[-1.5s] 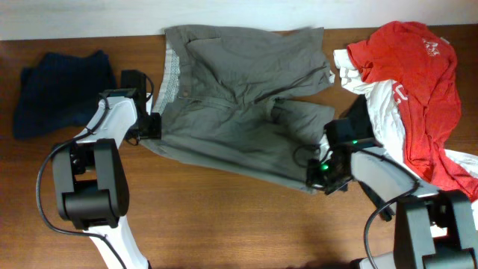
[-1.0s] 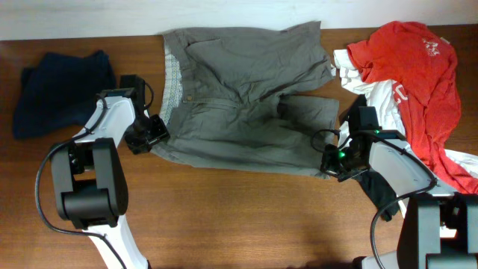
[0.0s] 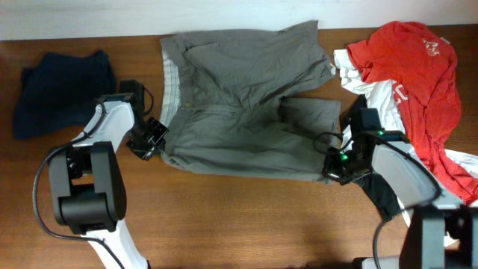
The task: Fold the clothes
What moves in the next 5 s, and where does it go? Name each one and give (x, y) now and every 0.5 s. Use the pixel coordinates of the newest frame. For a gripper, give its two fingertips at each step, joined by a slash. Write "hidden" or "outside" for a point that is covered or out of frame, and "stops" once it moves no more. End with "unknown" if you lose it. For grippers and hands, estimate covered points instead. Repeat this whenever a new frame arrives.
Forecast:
grey shorts: (245, 101) (244, 110) (242, 119) (241, 118) (239, 110) (238, 99) (239, 94) (241, 91) stops
robot's left gripper: (162, 152)/(163, 152) (152, 152)/(152, 152) (140, 156)/(141, 156) (134, 124)/(135, 123) (138, 99)/(139, 98) (142, 80)/(143, 79) (134, 77)/(153, 54) (147, 86)/(175, 71) (166, 79)/(198, 77) (181, 60)/(211, 63) (174, 48)/(206, 49)
robot's right gripper: (327, 175)/(327, 176) (339, 188)/(339, 188) (346, 199)/(347, 199) (338, 132)/(338, 132) (327, 95)/(327, 95) (318, 78)/(319, 78) (309, 64)/(332, 69) (296, 73)/(326, 73) (272, 81)/(302, 73) (282, 88)/(312, 82) (282, 82)/(312, 77)

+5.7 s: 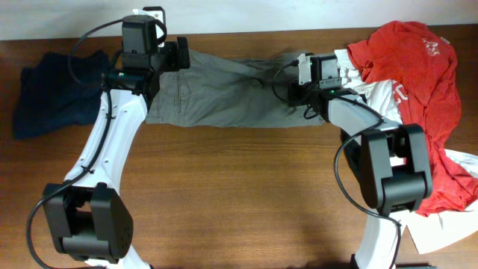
robot's left gripper: (145, 44)/(183, 43) (141, 49)/(179, 47) (141, 59)/(179, 58) (148, 79)/(178, 78) (137, 88)/(153, 84) (127, 90)/(150, 84) (138, 99)/(161, 92) (145, 94)/(168, 89) (162, 91)/(166, 90) (154, 102)/(154, 102) (145, 82)/(146, 82)
robot's right gripper: (290, 87)/(295, 87) (292, 61)/(298, 60) (286, 61)/(314, 59) (308, 74)/(333, 77) (309, 85)/(310, 85) (306, 95)/(306, 95) (306, 95)/(306, 95) (306, 95)/(306, 95) (306, 95)/(306, 95) (305, 101)/(305, 101) (297, 107)/(297, 107)

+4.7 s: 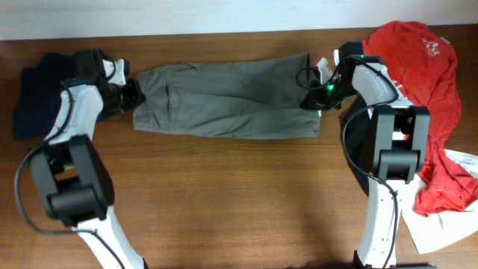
grey shorts: (229, 99) (235, 96) (258, 90) (269, 91) (273, 90) (273, 92) (270, 94) (251, 94) (233, 94) (226, 94) (226, 94)
robot's left gripper: (144, 98)/(145, 97) (173, 74)/(174, 74) (241, 64)/(242, 64) (274, 76)/(274, 76) (282, 81)/(283, 81) (280, 70)/(309, 87) (262, 91)/(269, 95) (249, 112)/(249, 112) (164, 72)/(176, 78) (180, 73)/(202, 89) (228, 100)/(239, 123)
robot's right gripper: (303, 106)/(303, 106) (297, 107)/(297, 107) (297, 107)/(297, 107) (297, 107)/(297, 107) (311, 88)/(311, 88) (356, 65)/(357, 66) (346, 67)/(353, 70) stops

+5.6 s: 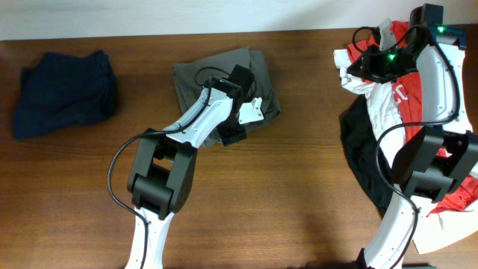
grey shorts: (226, 94) (221, 78) (197, 67) (154, 54) (117, 42) (88, 32) (70, 36) (69, 57) (67, 79) (66, 84) (66, 85)
robot's left gripper: (226, 119)/(234, 141) (228, 108)/(228, 109) (202, 92)/(203, 94) (139, 39)/(141, 41) (78, 7)/(80, 10) (46, 4)/(48, 7) (35, 11)/(37, 13) (42, 55)/(43, 58) (47, 91)/(57, 105) (52, 89)/(77, 117) (39, 59)/(79, 58)
robot's right gripper: (347, 71)/(351, 73) (347, 71)/(351, 73) (348, 71)/(352, 73) (348, 73)/(352, 75) (347, 76)/(351, 78) (347, 76)/(351, 78) (342, 77)/(347, 79) (342, 78)/(346, 79) (341, 78)/(347, 80) (340, 77)/(347, 80) (332, 77)/(339, 79)

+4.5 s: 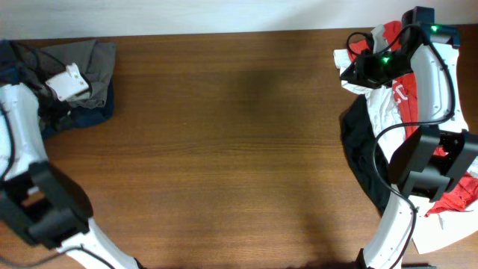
robot's left gripper: (52, 89)/(77, 117) (39, 59)/(79, 58) (57, 125)/(86, 106) (53, 131)/(83, 110) (8, 79)/(47, 60) (33, 58)/(71, 55) (55, 81)/(87, 74) (18, 66)/(56, 55) (14, 51)/(63, 42) (51, 97)/(94, 87) (51, 98)/(95, 89)
robot's right gripper: (340, 77)/(347, 80) (332, 77)/(339, 79) (334, 77)/(341, 80) (334, 78)/(341, 81) (333, 79)/(341, 81) (333, 79)/(341, 82) (333, 80)/(340, 83) (332, 74)/(343, 77) (353, 50)/(377, 49) (378, 58)/(426, 49) (378, 63)/(425, 56)

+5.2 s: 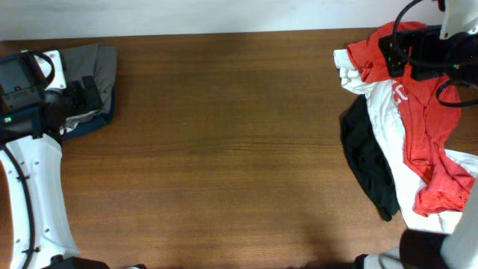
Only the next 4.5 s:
robot's left gripper: (51, 98)/(95, 89) (51, 98)/(95, 89) (51, 98)/(95, 89) (51, 98)/(95, 89) (51, 98)/(95, 89) (59, 101)/(101, 91) (143, 107)/(183, 115) (138, 158)/(178, 163) (126, 171)/(166, 172) (123, 170)/(164, 171)
robot's right gripper: (379, 42)/(430, 31) (363, 104)/(414, 93) (333, 160)/(371, 154) (334, 164)/(373, 159) stops

